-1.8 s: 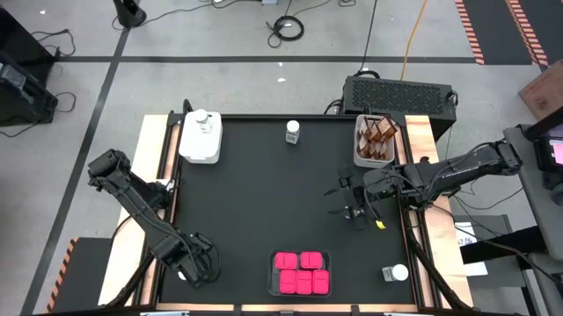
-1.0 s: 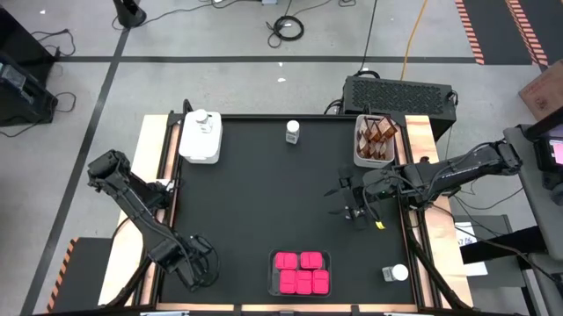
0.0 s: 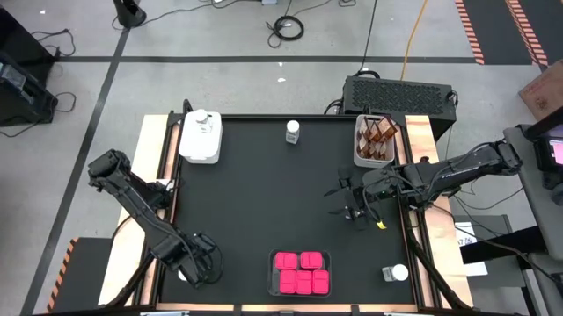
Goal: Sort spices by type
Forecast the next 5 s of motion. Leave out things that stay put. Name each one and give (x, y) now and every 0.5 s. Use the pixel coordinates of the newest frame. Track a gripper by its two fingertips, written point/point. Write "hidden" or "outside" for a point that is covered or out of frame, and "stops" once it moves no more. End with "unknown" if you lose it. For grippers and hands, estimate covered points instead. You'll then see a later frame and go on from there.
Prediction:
white spice bottle: (188, 273) hidden hidden hidden hidden hidden hidden hidden hidden hidden (208, 126)
left gripper: (203, 276)/(183, 280) (202, 277)/(182, 281) (201, 278)/(181, 282) (200, 277)/(182, 281) (199, 276)/(183, 280) (196, 276)/(184, 279) (196, 276)/(184, 279) (197, 265)/(186, 269) (200, 214)/(197, 220) (204, 163)/(208, 170) (206, 123)/(216, 131)
right gripper: (324, 195)/(328, 212) (324, 195)/(328, 212) (324, 195)/(328, 212) (324, 195)/(328, 212) (324, 195)/(328, 212) (324, 195)/(328, 212) (324, 195)/(328, 212) (324, 194)/(328, 211) (324, 189)/(328, 206) (324, 183)/(328, 201) (324, 179)/(328, 196)

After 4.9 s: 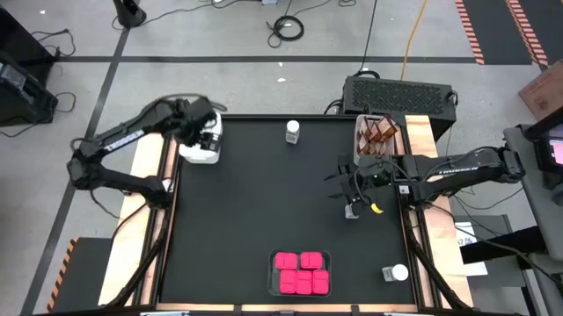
white spice bottle: (209, 126) (205, 129) (200, 133) stops
left gripper: (207, 122)/(217, 131) (201, 125)/(212, 133) (195, 128)/(207, 134) (193, 126)/(209, 133) (194, 118)/(211, 126) (206, 108)/(222, 118) (241, 103)/(252, 117) (274, 111)/(280, 126) (292, 118)/(298, 133) (295, 122)/(300, 136) (294, 124)/(298, 136)

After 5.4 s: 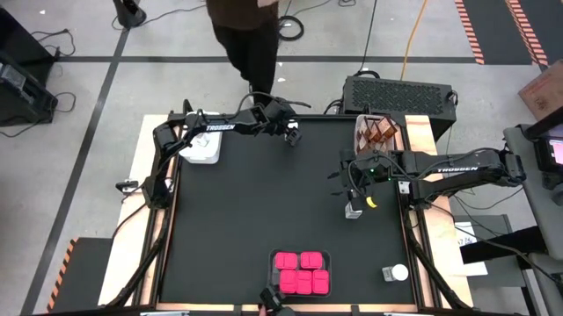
white spice bottle: (292, 132) (285, 126) (279, 120) (250, 121) (220, 126) (212, 126) stops
left gripper: (294, 126)/(297, 136) (286, 121)/(291, 131) (279, 115)/(284, 127) (250, 117)/(256, 128) (219, 122)/(226, 133) (210, 122)/(218, 131) (209, 118)/(219, 127) stops
right gripper: (326, 177)/(331, 194) (327, 178)/(331, 194) (328, 178)/(331, 195) (328, 178)/(331, 194) (325, 179)/(329, 196) (320, 181)/(324, 198) (315, 183)/(319, 199) stops

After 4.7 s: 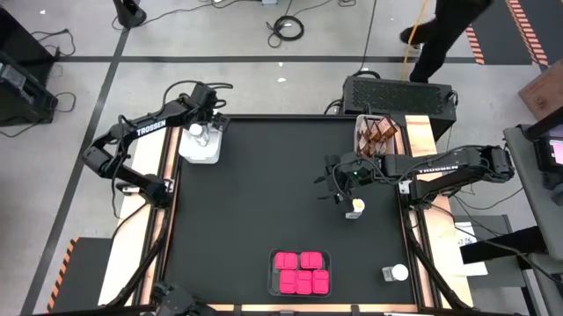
left gripper: (208, 118)/(221, 127) (207, 117)/(222, 128) (233, 126)/(245, 140) (260, 136)/(267, 151) (287, 146)/(290, 162) (311, 161)/(312, 176) (323, 166)/(322, 181) (318, 156)/(317, 172) (315, 154)/(314, 170) stops
right gripper: (313, 183)/(318, 198) (314, 183)/(318, 199) (323, 187)/(327, 204) (331, 192)/(337, 209) (340, 197)/(347, 213) (359, 207)/(367, 222) (372, 224)/(385, 235) (378, 252)/(396, 258) (381, 266)/(401, 270) (384, 271)/(403, 275) (384, 274)/(403, 278)

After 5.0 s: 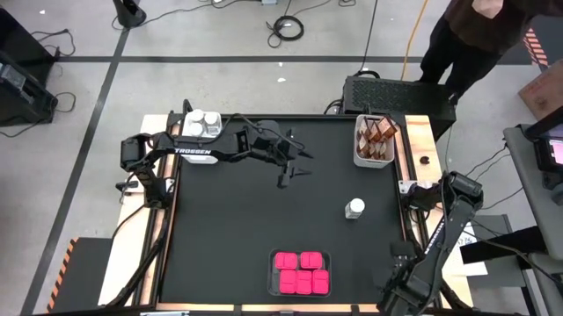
white spice bottle: hidden hidden hidden hidden hidden (306, 186) (303, 169) stops
left gripper: (313, 157)/(311, 173) (313, 158)/(311, 173) (313, 158)/(311, 173) (297, 151)/(297, 166) (281, 143)/(282, 159) (271, 137)/(272, 152) (269, 133)/(271, 147) (266, 128)/(268, 142) (265, 128)/(267, 143) (270, 132)/(272, 147) (299, 153)/(297, 169)
right gripper: (384, 274)/(403, 278) (387, 271)/(399, 276) (387, 271)/(399, 276) (356, 240)/(365, 248) (324, 209)/(330, 219) (304, 183)/(307, 195) (301, 165)/(301, 176) (302, 163)/(301, 175) (303, 154)/(298, 172) (313, 139)/(308, 156) (337, 149)/(334, 168)

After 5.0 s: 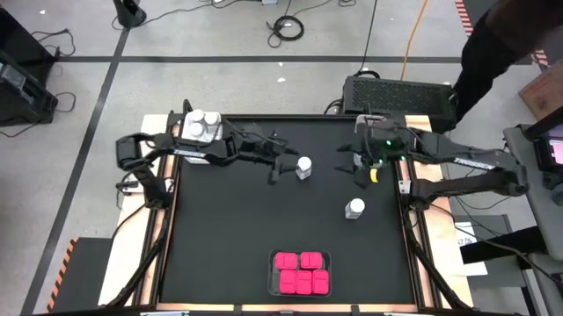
white spice bottle: (304, 168) (304, 168) (304, 168) (304, 168) (304, 169) (302, 164) (268, 140) (231, 127) (211, 127) (209, 129) (209, 133)
left gripper: (299, 153)/(297, 169) (307, 151)/(308, 167) (308, 157)/(307, 173) (309, 163)/(305, 176) (308, 164)/(305, 176) (306, 160)/(304, 171) (270, 135)/(272, 147) (231, 122)/(236, 133) (208, 123)/(216, 133) (207, 125)/(215, 134) (207, 128)/(215, 137)

